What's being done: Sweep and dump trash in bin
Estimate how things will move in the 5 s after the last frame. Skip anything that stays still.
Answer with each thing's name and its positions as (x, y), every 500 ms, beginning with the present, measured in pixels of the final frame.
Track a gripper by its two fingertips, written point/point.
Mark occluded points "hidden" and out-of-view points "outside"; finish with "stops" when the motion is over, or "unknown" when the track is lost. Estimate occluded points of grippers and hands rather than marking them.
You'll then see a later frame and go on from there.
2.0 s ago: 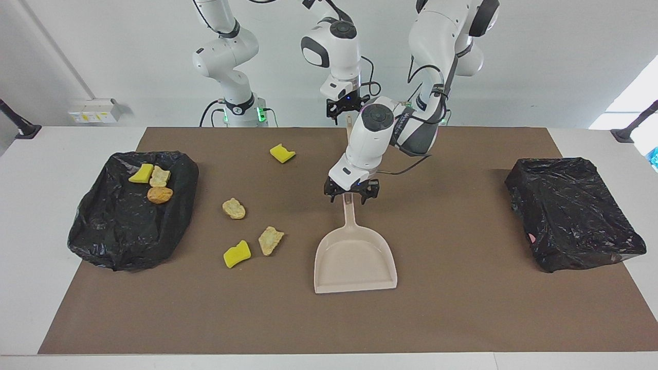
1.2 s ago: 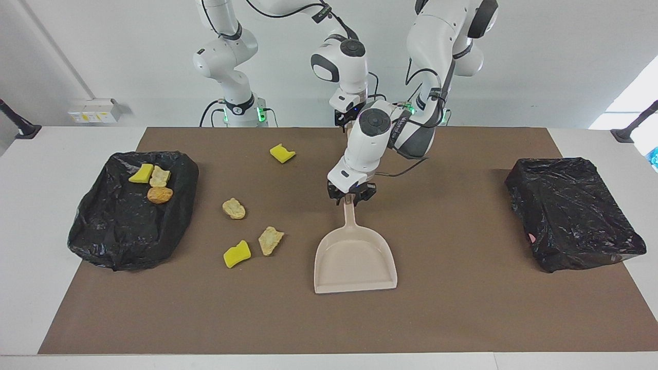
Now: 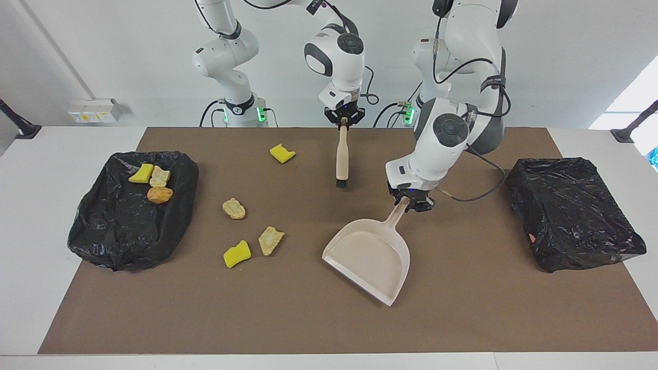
beige dustpan: (370, 254) (399, 245) (408, 215) (406, 207) (383, 194) stops
beige hand brush: (342, 155) (306, 150) (296, 134) (296, 126) (291, 141) (285, 163) (288, 179) (276, 195) (247, 214) (213, 231) (223, 233)
yellow sponge piece: (282, 153) (282, 153) (282, 153) (282, 153) (284, 157) (278, 178) (292, 198) (298, 207) stops
robot's left gripper: (400, 205)/(409, 211) (438, 204)/(446, 212) (460, 188)/(465, 197) (444, 180)/(448, 189) (429, 171)/(432, 179) stops
robot's right gripper: (342, 130)/(348, 130) (323, 125)/(330, 128) (325, 115)/(328, 121) (326, 111)/(329, 117) (315, 124)/(318, 130) (306, 153)/(310, 158) (306, 160)/(313, 163) (281, 161)/(289, 163) (240, 184)/(249, 184) (195, 201)/(203, 199) (216, 203)/(224, 200)

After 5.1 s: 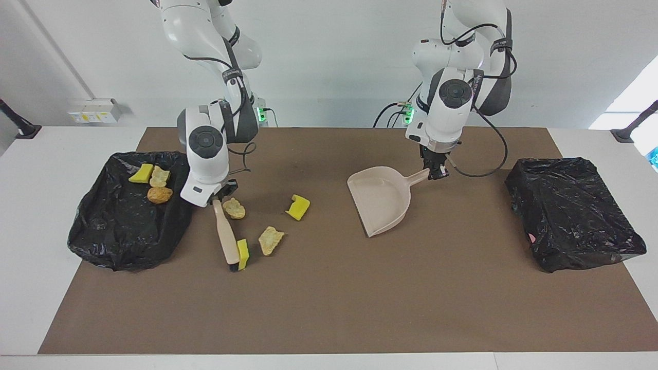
beige dustpan: (382, 196) (382, 196) (382, 197) (382, 197) (382, 198) (375, 199) (368, 199) (360, 197) stops
beige hand brush: (225, 233) (265, 225) (326, 204) (348, 194) (330, 186) (282, 190) (234, 193) (215, 191) (254, 187) (285, 182) (303, 182)
yellow sponge piece: (298, 207) (298, 207) (315, 189) (317, 188) (317, 188) (317, 188) (317, 188) (314, 188) (314, 188) (316, 187) (329, 185)
yellow sponge piece: (242, 254) (283, 245) (343, 224) (373, 215) (387, 217) (379, 217) (372, 217) (364, 215) stops
striped bread piece: (270, 240) (292, 231) (342, 212) (364, 202) (374, 201) (367, 202) (360, 202) (352, 200) stops
small croissant piece: (233, 209) (233, 209) (233, 209) (233, 209) (233, 209) (233, 209) (233, 209) (230, 210) (270, 210) (303, 204) (320, 203)
robot's left gripper: (427, 172)/(431, 179) (427, 172)/(431, 179) (427, 172)/(432, 179) (427, 172)/(432, 179) (428, 172)/(432, 180) (422, 173)/(427, 180) (401, 169)/(406, 176) stops
robot's right gripper: (222, 202)/(230, 199) (273, 191)/(281, 188) (314, 177)/(321, 175) (352, 162)/(359, 160) (320, 155)/(328, 154) (265, 158)/(273, 158) (225, 160)/(233, 161) (217, 160)/(225, 161) (247, 160)/(254, 159) (277, 156)/(284, 154) (321, 155)/(328, 154)

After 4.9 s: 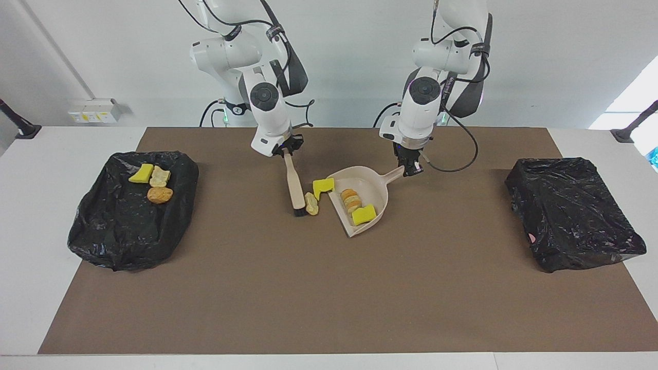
beige dustpan: (359, 196) (359, 196) (361, 200) (365, 207) (388, 223) (439, 236) (493, 228) (541, 205) (561, 187) (584, 172) (599, 172)
beige hand brush: (294, 182) (325, 180) (330, 174) (312, 159) (297, 153) (304, 153) (325, 151) (345, 155) stops
yellow sponge piece: (323, 186) (344, 182) (354, 184) (355, 192) (370, 210) (412, 225) (462, 219) (509, 191) (530, 172) (554, 159) (571, 159)
yellow sponge piece: (363, 215) (367, 214) (372, 216) (379, 222) (406, 236) (463, 248) (517, 239) (564, 216) (582, 199) (608, 184) (621, 184)
striped bread piece: (351, 199) (359, 198) (364, 200) (368, 207) (390, 223) (438, 237) (489, 230) (536, 203) (555, 185) (580, 171) (595, 171)
small croissant piece: (311, 203) (340, 201) (352, 204) (352, 213) (373, 233) (426, 251) (479, 245) (524, 217) (542, 196) (565, 180) (578, 180)
robot's left gripper: (401, 169)/(406, 176) (401, 169)/(406, 176) (400, 170)/(406, 177) (399, 172)/(407, 178) (424, 181)/(434, 186) (463, 182)/(474, 185) (510, 168)/(522, 172) (555, 149)/(567, 153) (588, 132)/(599, 137) (611, 124)/(624, 128) (631, 126)/(644, 131)
robot's right gripper: (310, 157)/(317, 155) (329, 152)/(336, 150) (310, 143)/(317, 141) (297, 127)/(305, 126) (288, 125)/(296, 124) (299, 124)/(307, 123) (319, 125)/(326, 124) (338, 130)/(345, 130) (341, 134)/(348, 134) (341, 134)/(348, 134) (336, 132)/(358, 131)

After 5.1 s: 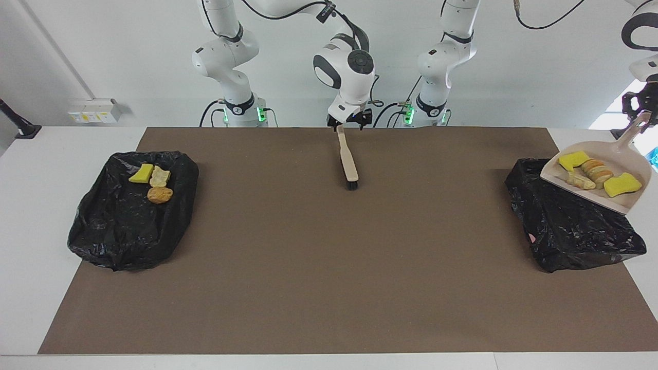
beige dustpan: (600, 173) (602, 169) (604, 173) (614, 182) (620, 181) (616, 177) (598, 170) (567, 175) (497, 196) (378, 232) (358, 247)
yellow sponge piece: (574, 159) (573, 155) (574, 158) (571, 168) (562, 171) (560, 172) (560, 172) hidden hidden (560, 172) (560, 172)
yellow sponge piece: (622, 184) (607, 183) (602, 187) (593, 200) (581, 205) (585, 208) (595, 215) stops
striped bread piece: (597, 172) (591, 168) (588, 172) (576, 188) (565, 193) (563, 193) (563, 193) hidden hidden (563, 193) (563, 193)
small croissant piece: (580, 181) (562, 180) (546, 189) (544, 190) (544, 190) (544, 190) (544, 190) (544, 190) hidden (544, 190) (544, 190)
robot's left gripper: (633, 127)/(645, 131) (651, 118)/outside outside outside outside outside (626, 124)/(638, 130) (538, 133)/(550, 138) (439, 159)/(450, 162) (373, 180)/(383, 182) (359, 197)/(369, 198)
robot's right gripper: (336, 131)/(360, 130) (333, 119)/(359, 118) (311, 112)/(341, 107) (271, 116)/(303, 108) (230, 126)/(264, 121) (185, 131)/(222, 128) (157, 136)/(194, 136) (153, 138)/(191, 138) (155, 131)/(193, 132) stops

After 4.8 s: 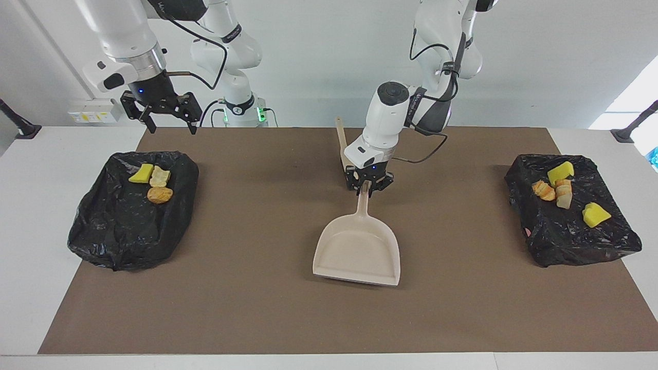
robot's left gripper: (359, 195)/(369, 197) (356, 198)/(366, 199) (351, 204)/(361, 205) (345, 202)/(367, 205) (375, 196)/(404, 197) (423, 177)/(453, 178) (451, 171)/(479, 171) (497, 164)/(524, 165) (529, 148)/(561, 150) (529, 124)/(565, 127) (516, 122)/(552, 123)

